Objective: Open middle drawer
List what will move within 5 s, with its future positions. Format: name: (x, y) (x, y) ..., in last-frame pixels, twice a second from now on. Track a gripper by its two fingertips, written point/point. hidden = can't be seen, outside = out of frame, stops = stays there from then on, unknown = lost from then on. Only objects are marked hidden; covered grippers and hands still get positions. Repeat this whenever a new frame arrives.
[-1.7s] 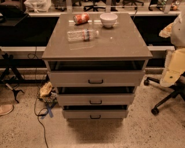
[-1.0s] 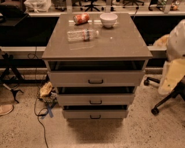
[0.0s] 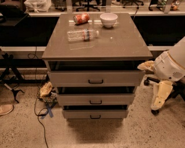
robot gripper with yellow fingers: (138, 67)/(154, 108) (139, 75)/(154, 113) (141, 83)/(155, 118) (141, 88)/(155, 121) (139, 93)/(151, 125) (129, 99)/(140, 130) (126, 100)/(136, 131) (125, 99)/(133, 129) (122, 98)/(126, 127) (118, 94)/(119, 122) (116, 91)/(114, 117)

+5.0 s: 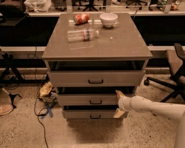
gray drawer with black handle: (96, 97) (96, 97) (96, 97) (96, 97) (96, 99) stops
robot gripper with yellow fingers: (116, 91)/(114, 117) (114, 88)/(112, 114) (113, 90)/(111, 110) (113, 93)/(111, 106) (114, 97)/(113, 106) (114, 100)/(113, 107) (114, 100)/(113, 107) (114, 99)/(113, 109) (114, 98)/(112, 114) (114, 92)/(113, 120) (115, 94)/(115, 121)

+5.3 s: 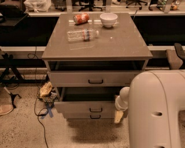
gray drawer with black handle: (96, 101) (96, 101) (96, 101) (96, 104) (96, 106) (96, 106) (96, 105) (96, 106) (96, 106) (96, 107) (96, 108)
robot gripper with yellow fingers: (115, 95)/(116, 123) (116, 97)/(118, 123) (116, 100)/(119, 120) (116, 105)/(118, 117) (117, 109)/(119, 119) (117, 108)/(118, 118) (116, 108)/(118, 118) (116, 105)/(120, 123) (116, 103)/(122, 127) (118, 107)/(122, 126) (120, 112)/(122, 125)

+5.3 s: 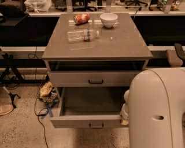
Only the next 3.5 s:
gray drawer with black handle: (96, 108) (96, 110) (96, 112) (96, 113) stops
robot gripper with yellow fingers: (121, 115)/(123, 124) (122, 118)/(123, 127) (124, 121)/(125, 131) (125, 125)/(126, 135) (125, 126)/(127, 136) (126, 126)/(127, 141) (128, 122)/(131, 145) (131, 117)/(134, 147)

